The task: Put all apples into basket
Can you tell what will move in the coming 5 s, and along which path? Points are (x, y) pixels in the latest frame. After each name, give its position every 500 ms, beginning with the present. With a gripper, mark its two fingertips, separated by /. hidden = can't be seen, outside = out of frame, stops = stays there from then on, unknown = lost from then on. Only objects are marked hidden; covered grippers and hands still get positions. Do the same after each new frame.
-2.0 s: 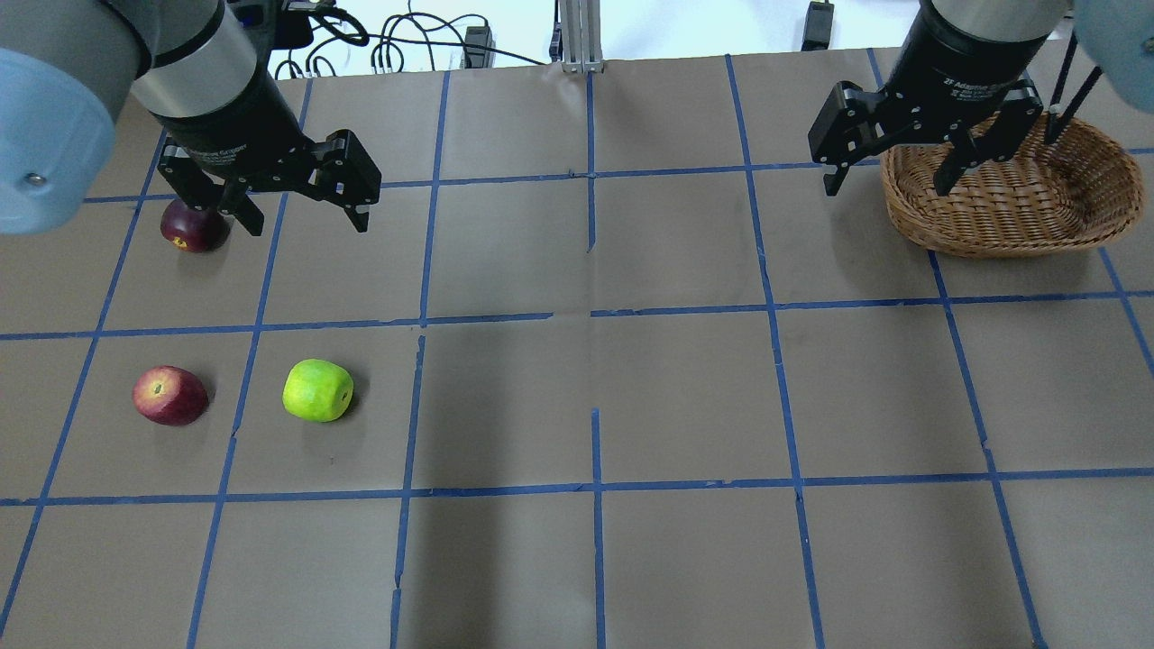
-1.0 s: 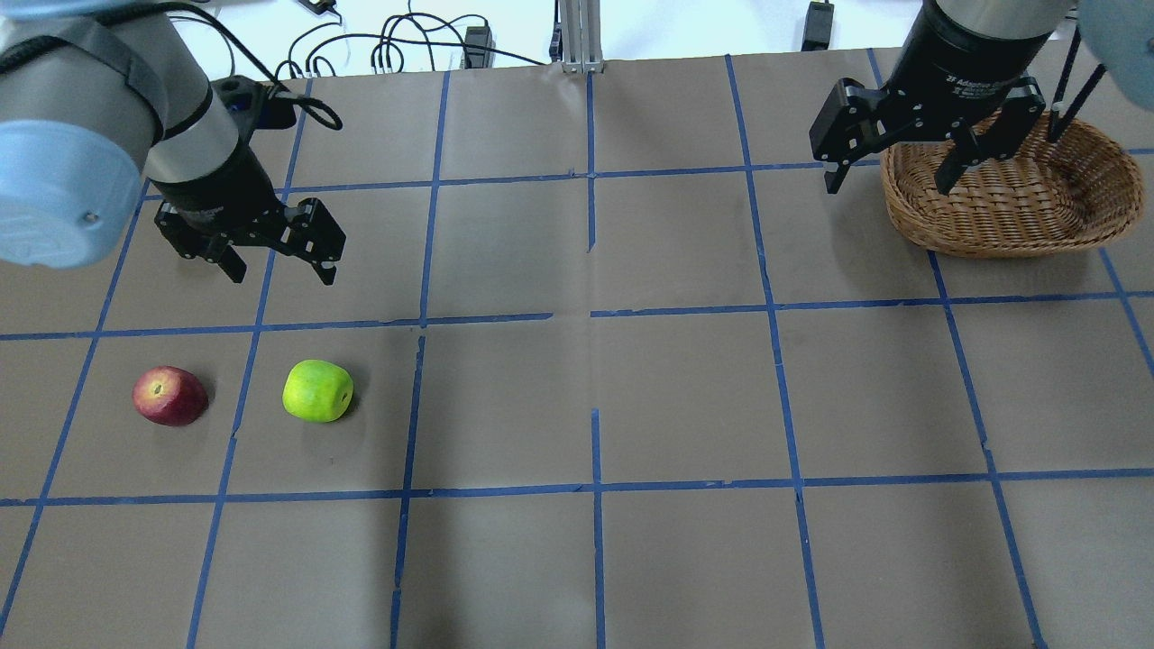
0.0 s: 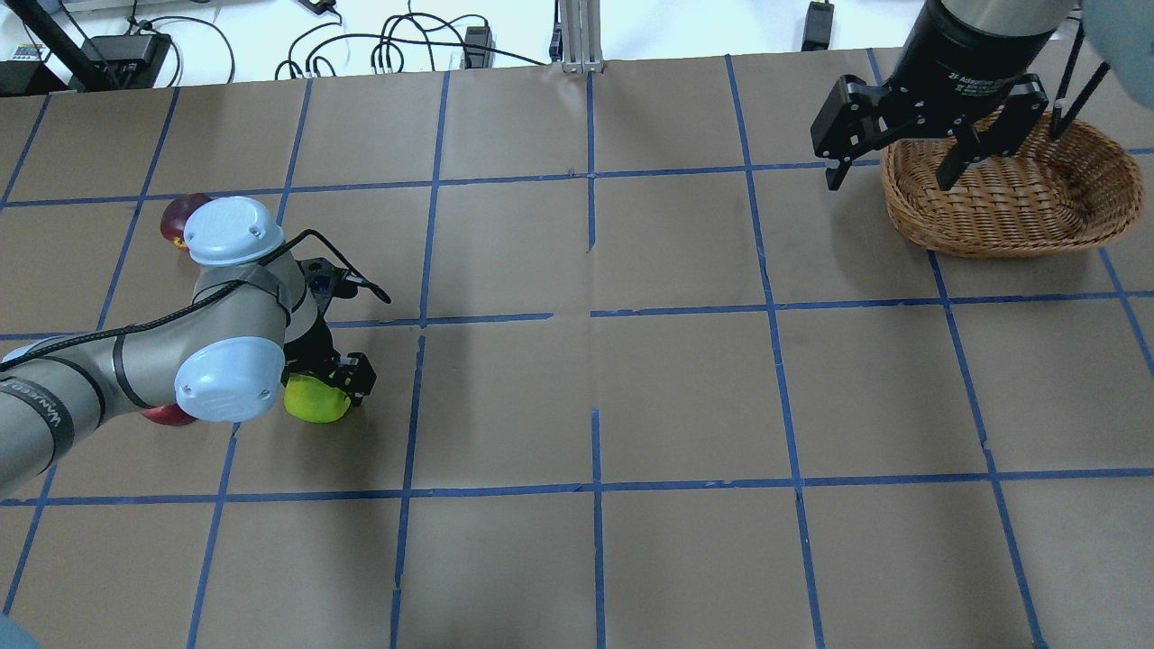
green apple: (317, 391) (412, 363) (507, 334) (589, 309) (598, 301) (600, 299) (600, 299) (600, 299) (600, 299) (600, 299) (608, 288)
red apple: (170, 395) hidden hidden hidden (170, 395) (170, 395) (170, 395) (170, 395) (170, 395) (170, 395) (173, 366)
robot's left gripper: (298, 388)/(359, 399) (315, 358)/(364, 362) (454, 302)/(503, 291) (573, 318)/(616, 298) (559, 291)/(615, 262) (448, 230)/(513, 204) (232, 263)/(303, 260) (135, 299)/(201, 306) (142, 369)/(203, 376) (143, 403)/(201, 411) (156, 377)/(206, 383)
robot's right gripper: (833, 183)/(934, 184) (831, 184)/(932, 185) (831, 187)/(932, 188) (826, 193)/(923, 194) (799, 192)/(887, 195) (720, 199)/(799, 196) (602, 248)/(672, 236) (561, 289)/(624, 273) (565, 295)/(626, 278) (573, 297)/(632, 280) (592, 267)/(626, 258)

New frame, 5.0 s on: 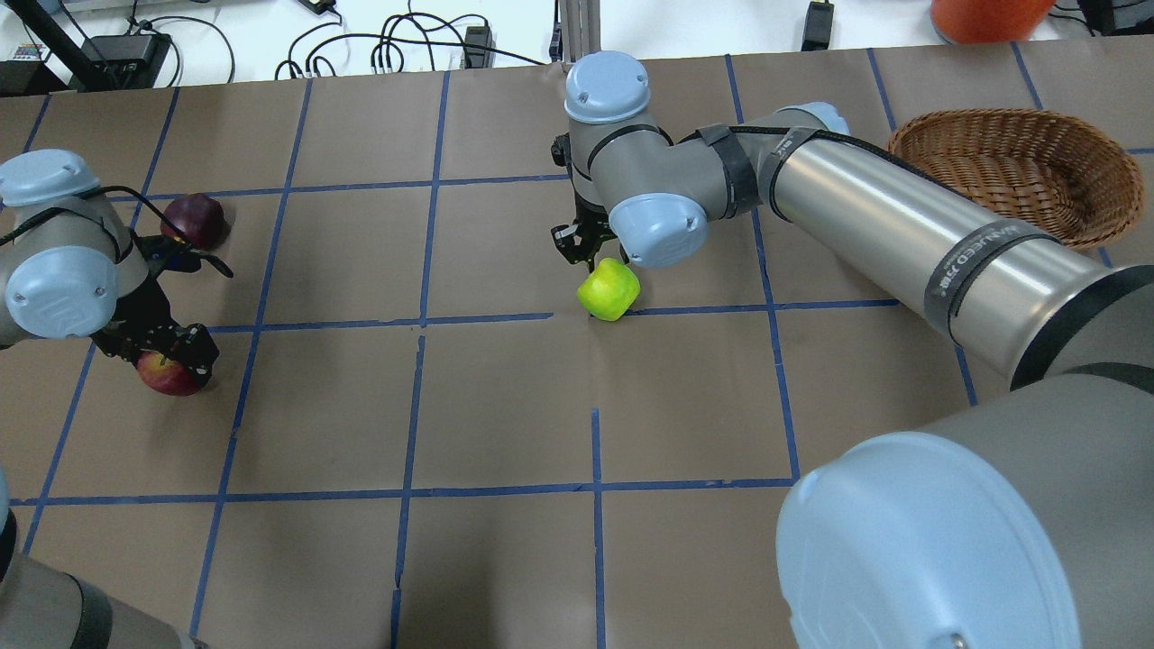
green apple: (608, 288) (605, 276) (600, 279) (601, 280) (602, 281) (646, 249) (748, 175) (972, 151) (1068, 175) (1083, 191) (1082, 193)
red apple: (173, 366) (292, 301) (420, 290) (429, 290) (437, 290) (464, 292) (517, 297) (576, 297) (581, 291) stops
robot's left gripper: (156, 377)/(206, 383) (273, 313)/(327, 312) (397, 308)/(450, 295) (418, 309)/(470, 294) (419, 308)/(471, 293) (425, 310)/(477, 295) (493, 313)/(544, 300) (564, 325)/(623, 308) (543, 302)/(603, 280) (446, 241)/(510, 216) (273, 170)/(337, 176)
robot's right gripper: (592, 267)/(626, 258) (681, 197)/(681, 197) (612, 227)/(637, 227) (563, 258)/(628, 255) (571, 281)/(632, 276) (580, 269)/(633, 264) (715, 176)/(774, 174) (950, 148)/(1012, 140) (1054, 179)/(1112, 166) (1063, 183)/(1130, 167) (1002, 140)/(1071, 125)

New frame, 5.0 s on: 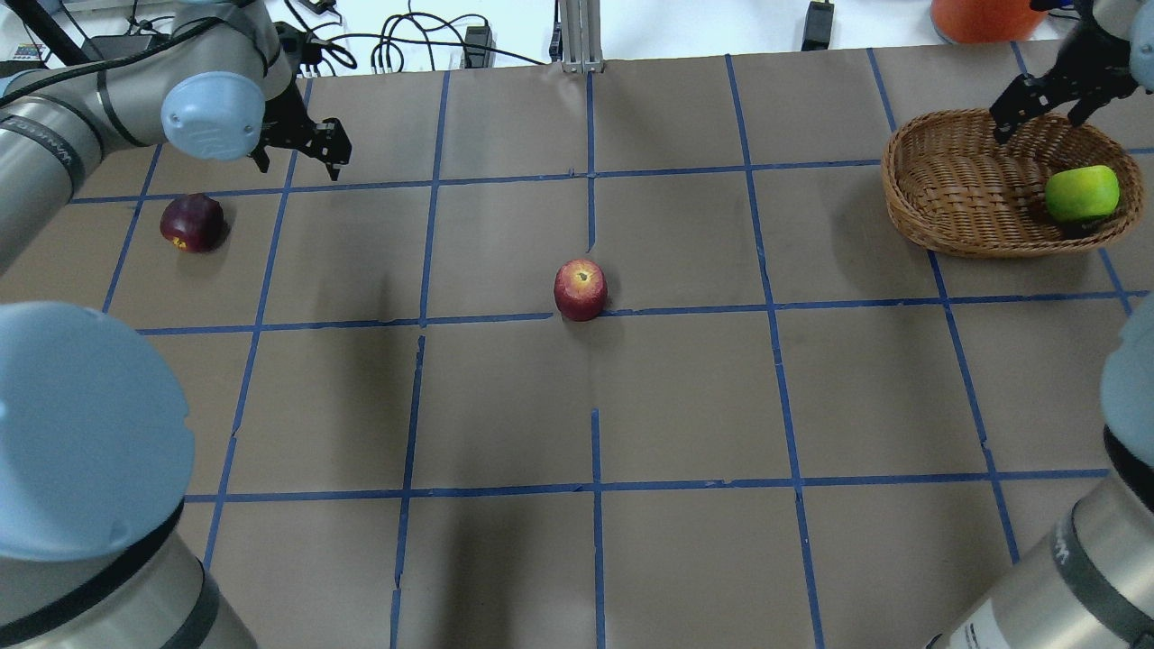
red apple: (581, 288) (581, 288) (581, 288) (580, 289) (579, 290) (700, 242) (821, 194) (930, 155) (964, 167) (999, 179) (1013, 184)
dark purple apple: (193, 222) (193, 222) (193, 222) (209, 223) (233, 225) (361, 260) (490, 295) (600, 324) stops
robot's left gripper: (273, 170)/(337, 176) (170, 184)/(227, 199) (165, 222)/(217, 235) (180, 225)/(221, 236) (220, 233)/(266, 242) (324, 293)/(376, 293) (490, 322)/(539, 309) (571, 340)/(627, 319) (542, 307)/(611, 288) (392, 286)/(484, 277) (285, 274)/(376, 267)
robot's right gripper: (1002, 140)/(1071, 125) (751, 157)/(819, 154) (601, 220)/(668, 223) (549, 268)/(613, 271) (545, 288)/(605, 290) (571, 258)/(620, 259) (725, 174)/(779, 179) (923, 152)/(980, 155) (984, 169)/(1039, 165) (979, 172)/(1047, 168) (886, 143)/(958, 136)

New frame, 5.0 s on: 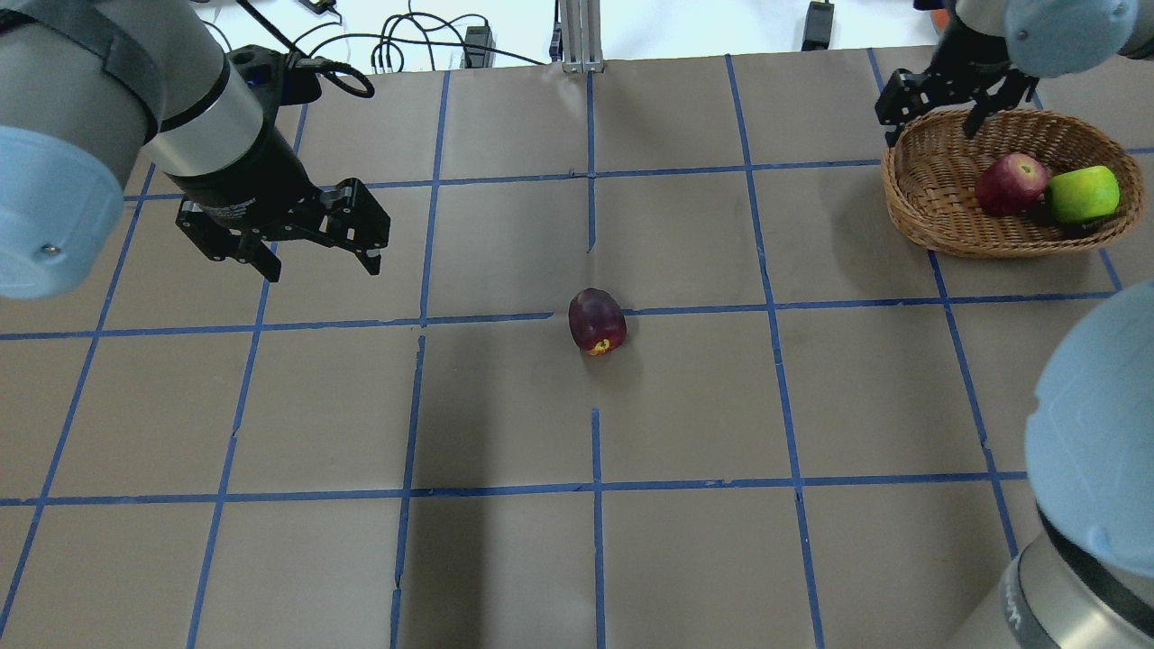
dark purple apple: (597, 321) (597, 321) (597, 321) (597, 321) (597, 321) (598, 316) (642, 252) (850, 175) (984, 177) (969, 186) (956, 194)
robot's left gripper: (285, 274)/(376, 267) (248, 260)/(341, 260) (242, 253)/(337, 250) (257, 250)/(350, 246) (258, 249)/(351, 244) (257, 248)/(350, 243) (257, 247)/(350, 242) (256, 246)/(349, 241) stops
robot's right gripper: (886, 143)/(958, 136) (657, 199)/(726, 190) (575, 278)/(642, 272) (562, 306)/(628, 302) (559, 318)/(622, 315) (568, 323)/(618, 319) (617, 253)/(669, 253) (829, 168)/(888, 166) (950, 173)/(1008, 169) (956, 176)/(1012, 172) (947, 161)/(1021, 158)

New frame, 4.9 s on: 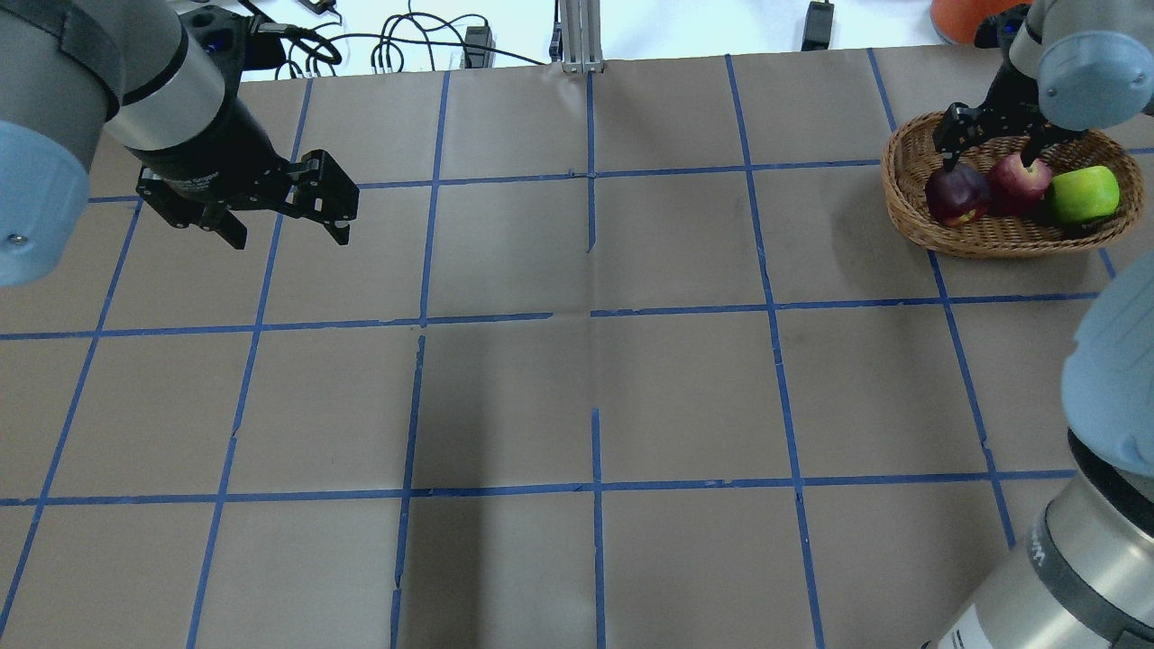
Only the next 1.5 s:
robot's right gripper: (949, 167)/(1021, 163) (927, 145)/(1008, 145) (843, 162)/(936, 163) (824, 213)/(921, 215)

